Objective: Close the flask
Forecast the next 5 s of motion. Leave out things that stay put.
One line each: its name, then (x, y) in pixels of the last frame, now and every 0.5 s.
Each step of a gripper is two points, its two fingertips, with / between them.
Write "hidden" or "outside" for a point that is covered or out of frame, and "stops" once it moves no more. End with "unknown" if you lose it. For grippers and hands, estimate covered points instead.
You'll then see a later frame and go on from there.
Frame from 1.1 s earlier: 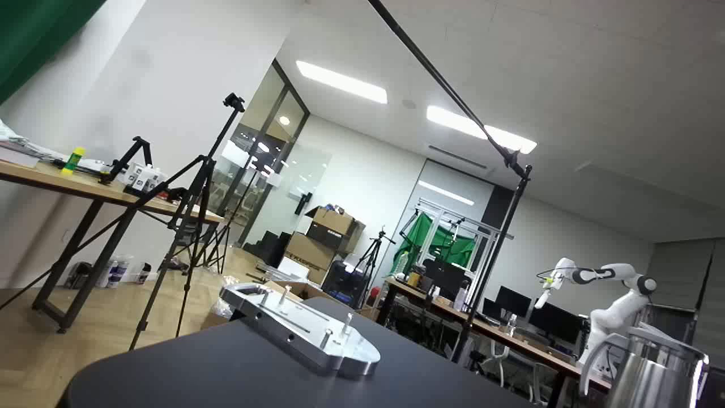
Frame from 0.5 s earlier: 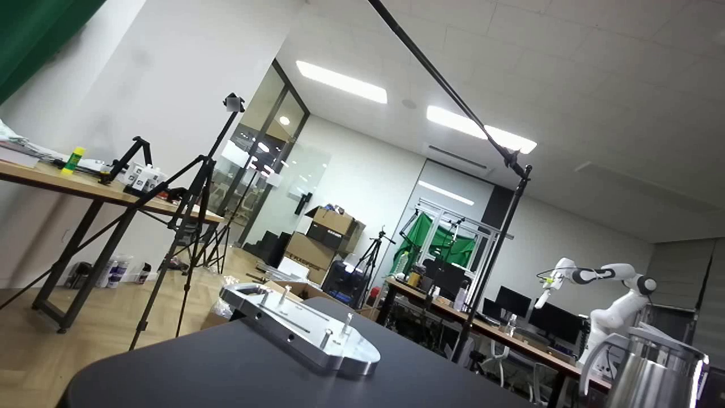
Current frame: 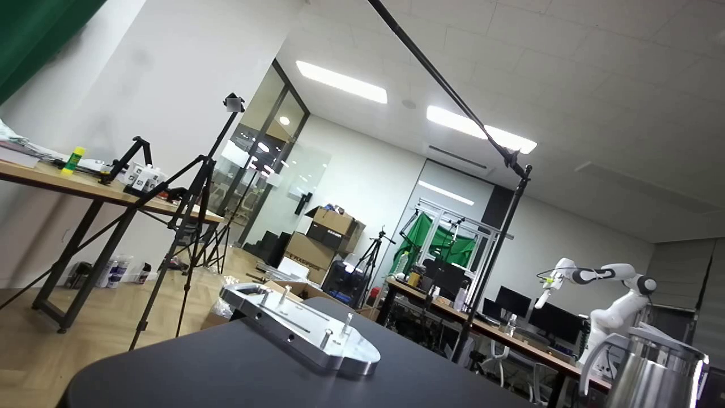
gripper: outside outside outside outside outside (717, 307)/(716, 307) (664, 320)/(663, 320) (645, 317)/(644, 317) (643, 319)/(642, 319) (650, 333)/(649, 333) (652, 335)/(652, 335)

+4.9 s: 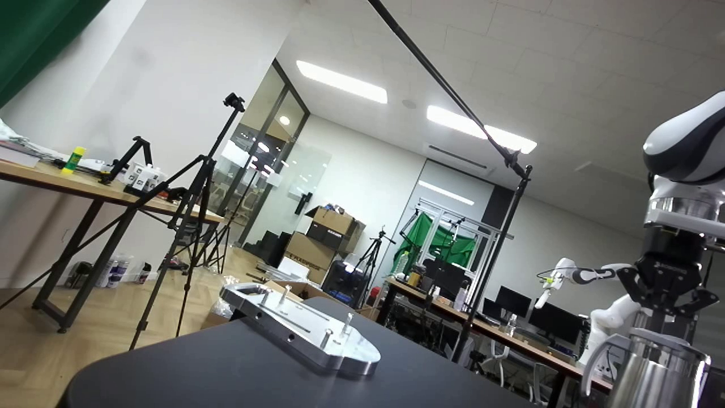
gripper: (652, 335)/(651, 335) (655, 336)/(654, 336) (660, 337)/(659, 337) (661, 338)/(660, 338) (662, 338)/(661, 338) (662, 338)/(661, 338) (662, 338)/(661, 338) (664, 338)/(663, 338) (663, 331)/(662, 331) (680, 332)/(662, 326) (705, 326)/(648, 310)

